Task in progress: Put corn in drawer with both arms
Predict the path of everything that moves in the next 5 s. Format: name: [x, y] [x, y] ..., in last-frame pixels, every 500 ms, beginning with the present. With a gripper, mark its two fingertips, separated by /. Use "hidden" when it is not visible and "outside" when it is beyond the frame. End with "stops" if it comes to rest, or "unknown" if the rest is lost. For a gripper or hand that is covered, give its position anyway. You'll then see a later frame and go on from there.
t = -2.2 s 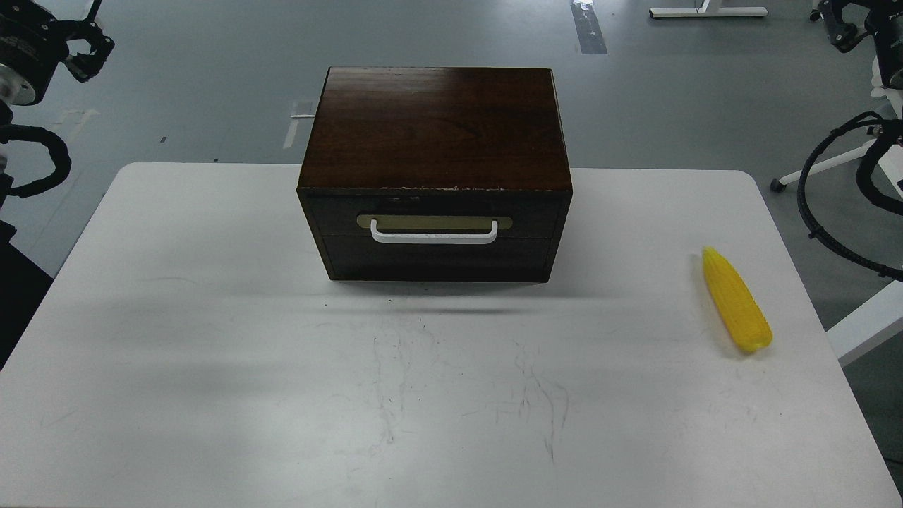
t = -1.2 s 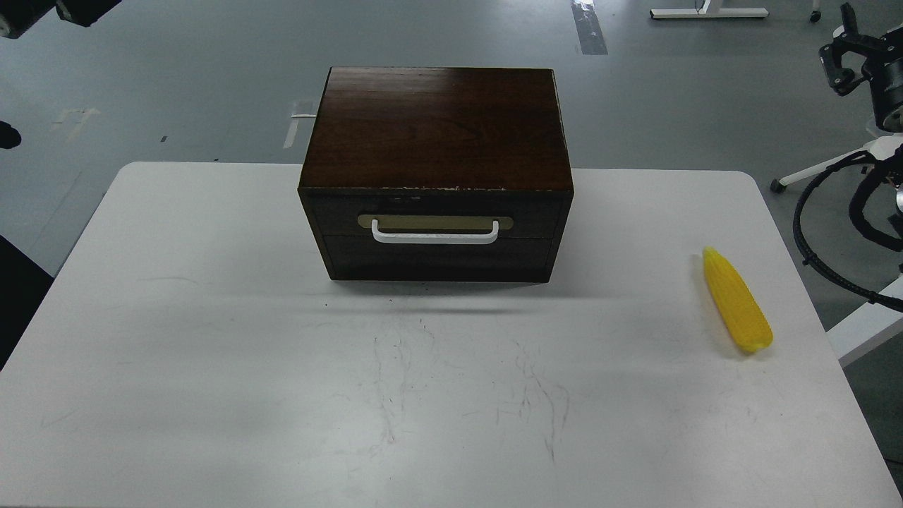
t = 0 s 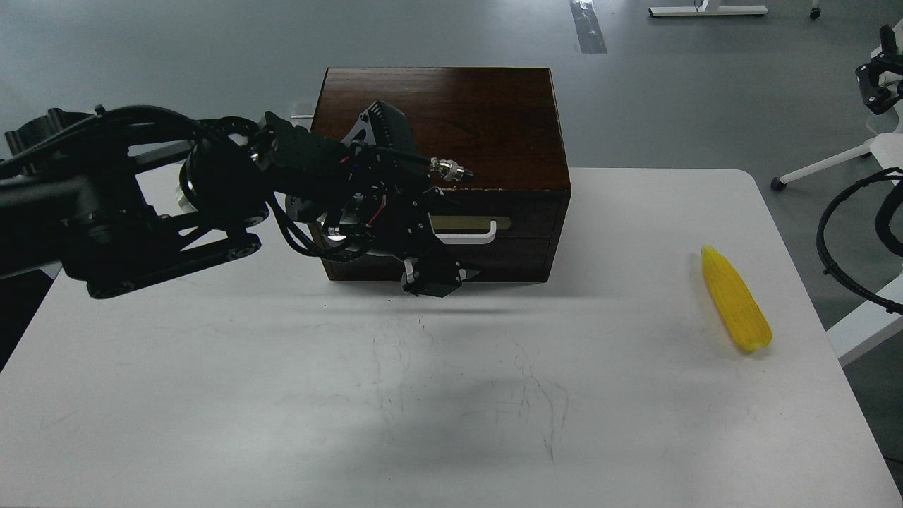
dark wooden drawer with white handle: [435, 216] [435, 216] [435, 216] [435, 216] [435, 218] [436, 220] [439, 229] [437, 240] [436, 248] stops
robot's left gripper: [476, 256]/[458, 197] [447, 278]/[434, 221] [439, 270]/[425, 213] [438, 269]/[423, 214] [439, 280]/[425, 225] [447, 277]/[439, 244] [458, 295]/[452, 261] [469, 316]/[465, 278] [484, 332]/[480, 291] [520, 312]/[507, 241] outside/[484, 4]
robot's right gripper: outside/[902, 17] outside outside outside outside outside outside outside outside outside outside/[863, 79]

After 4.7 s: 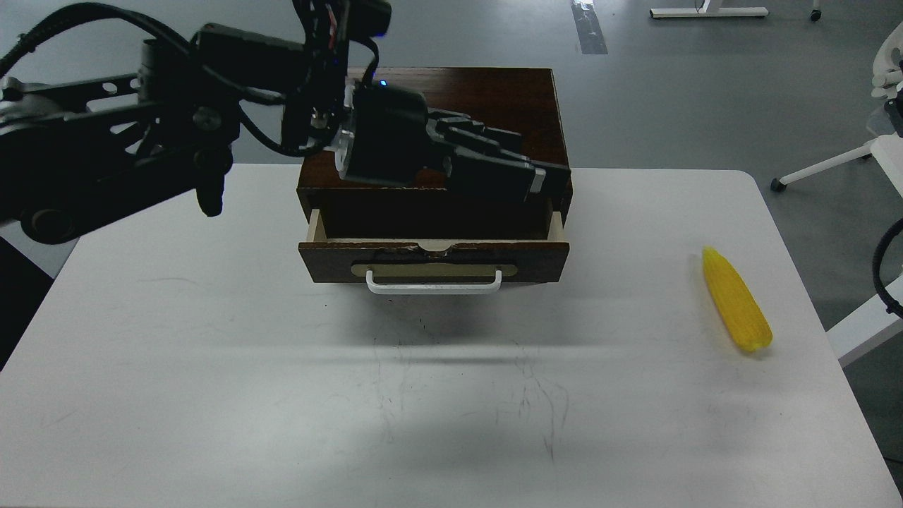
yellow corn cob: [736, 301] [736, 301] [736, 301] [736, 301] [743, 286] [724, 216] [628, 136] [518, 172] [453, 190] [438, 203] [431, 224]
robot's left gripper: [573, 161]/[529, 132] outside outside outside outside outside outside outside outside outside outside
robot's right gripper: outside [827, 79]/[828, 133] [719, 224]/[759, 250] [711, 263]/[744, 274] [728, 273]/[728, 273] [723, 180]/[723, 180] [608, 113]/[608, 113] [476, 160]/[476, 160] [425, 186]/[425, 186] [412, 212]/[421, 172] [396, 199]/[416, 135]

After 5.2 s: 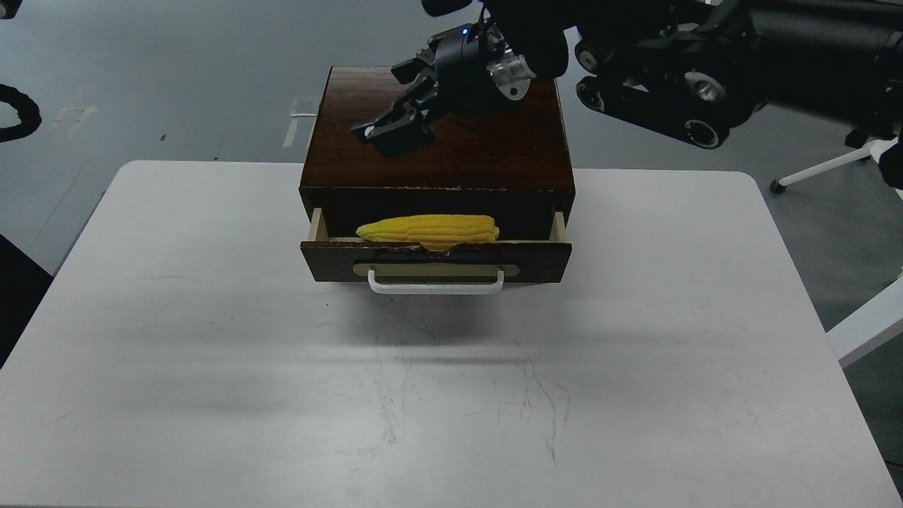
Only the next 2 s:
robot's left gripper: outside outside outside outside/[142, 1] outside/[168, 42]
robot's right gripper: [356, 109]/[396, 57] outside outside outside/[817, 11] [878, 4]/[800, 54]

